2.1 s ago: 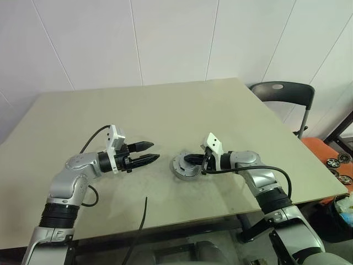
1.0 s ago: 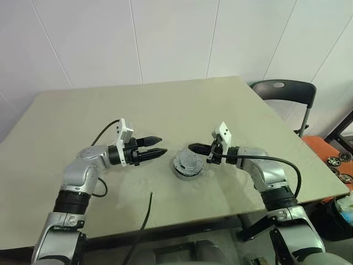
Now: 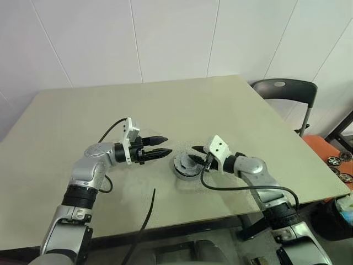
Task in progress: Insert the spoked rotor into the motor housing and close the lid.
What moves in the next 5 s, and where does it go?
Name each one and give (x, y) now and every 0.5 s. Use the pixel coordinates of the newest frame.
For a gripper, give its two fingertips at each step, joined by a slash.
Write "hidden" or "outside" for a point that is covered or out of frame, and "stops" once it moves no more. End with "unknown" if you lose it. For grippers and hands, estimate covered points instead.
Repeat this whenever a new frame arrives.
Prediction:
left gripper: (168, 139)/(173, 150) (165, 141)/(169, 153) (163, 145)/(166, 157) (159, 150)/(160, 163) (158, 153)/(159, 167) (158, 156)/(159, 170) (158, 158)/(159, 171) (159, 158)/(160, 172) (159, 158)/(160, 171) stops
right gripper: (188, 155)/(191, 147) (185, 162)/(191, 149) (183, 165)/(190, 152) (181, 168)/(189, 155) stops

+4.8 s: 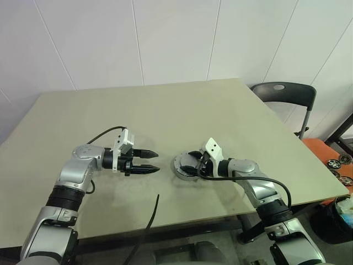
left gripper: (159, 155)/(160, 169) (160, 154)/(161, 168) (161, 153)/(162, 167) (161, 152)/(163, 165) (167, 149)/(170, 162) (176, 148)/(180, 160) (186, 149)/(189, 157) (189, 153)/(192, 157) (193, 158)/(195, 160) (195, 164)/(196, 165) (193, 164)/(194, 165)
right gripper: (180, 167)/(188, 153) (182, 168)/(190, 154) (185, 171)/(191, 155) (187, 172)/(191, 156) (186, 173)/(190, 156) (185, 173)/(190, 156) stops

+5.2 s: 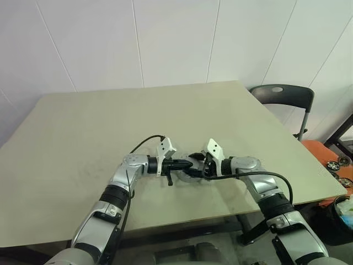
gray round lid: (189, 165) (189, 165) (189, 165) (190, 165) (190, 165) (190, 165) (192, 166) (199, 168) (201, 168) (199, 167) (197, 167)
gray motor housing: (189, 168) (189, 168) (189, 168) (189, 168) (190, 168) (190, 168) (191, 169) (197, 171) (200, 172) (198, 171) (196, 171)
right gripper: (183, 171)/(188, 156) (183, 170)/(189, 155) (183, 171)/(189, 155) (183, 171)/(189, 155) (184, 171)/(190, 156) (184, 171)/(190, 156) (184, 172)/(191, 156) (194, 176)/(200, 158) (196, 176)/(202, 158) (194, 173)/(201, 157) (191, 173)/(198, 156)

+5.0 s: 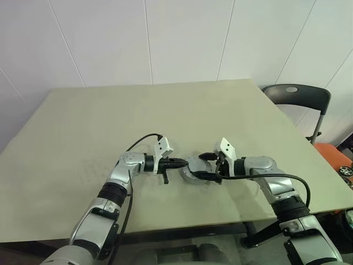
gray round lid: (197, 167) (197, 167) (200, 168) (200, 169) (200, 169) (200, 169) (199, 168) (197, 167) (192, 163) stops
gray motor housing: (196, 171) (196, 171) (200, 172) (200, 172) (200, 172) (199, 172) (198, 171) (196, 170) (192, 167) stops
right gripper: (191, 173)/(198, 156) (191, 174)/(197, 156) (193, 166)/(200, 151) (201, 154)/(210, 145) (208, 169)/(212, 165) (212, 180)/(214, 179) (209, 179)/(210, 178) (201, 176)/(202, 175) (195, 170)/(196, 169) (193, 170)/(195, 169) (192, 166)/(194, 165)

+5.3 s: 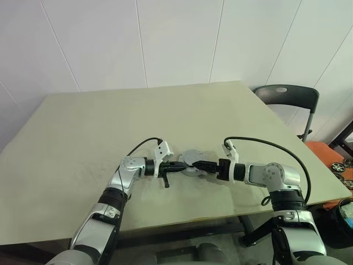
gray round lid: (193, 160) (192, 159) (191, 158) (190, 158) (189, 158) (185, 158) (182, 157) (182, 157) (188, 159) (192, 160) (193, 160)
gray motor housing: (192, 163) (191, 162) (190, 161) (189, 161) (188, 161) (184, 161) (181, 160) (182, 161) (187, 162) (192, 163) (192, 163)
left gripper: (186, 164)/(188, 167) (188, 157)/(189, 159) (188, 148)/(189, 150) (183, 132)/(184, 134) (171, 125)/(172, 127) (163, 138)/(165, 140) (161, 139)/(163, 141) (162, 141)/(164, 142) (164, 144)/(165, 146) stops
right gripper: (192, 164)/(194, 163) (192, 161)/(194, 160) (192, 157)/(194, 156) (193, 155)/(195, 154) (194, 155)/(195, 154) (192, 152)/(194, 151) (192, 149)/(193, 147) (192, 150)/(194, 148) (197, 153)/(199, 151) (202, 155)/(204, 153) (205, 148)/(208, 146)

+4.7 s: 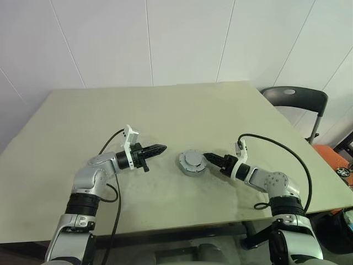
right gripper: (203, 155)/(205, 153) (206, 144)/(210, 141) (198, 153)/(203, 147) (192, 154)/(198, 144) (185, 156)/(195, 141) (185, 160)/(194, 144) (184, 161)/(195, 146) (185, 162)/(194, 148) (185, 161)/(192, 149) (188, 161)/(194, 149) (191, 165)/(196, 150)

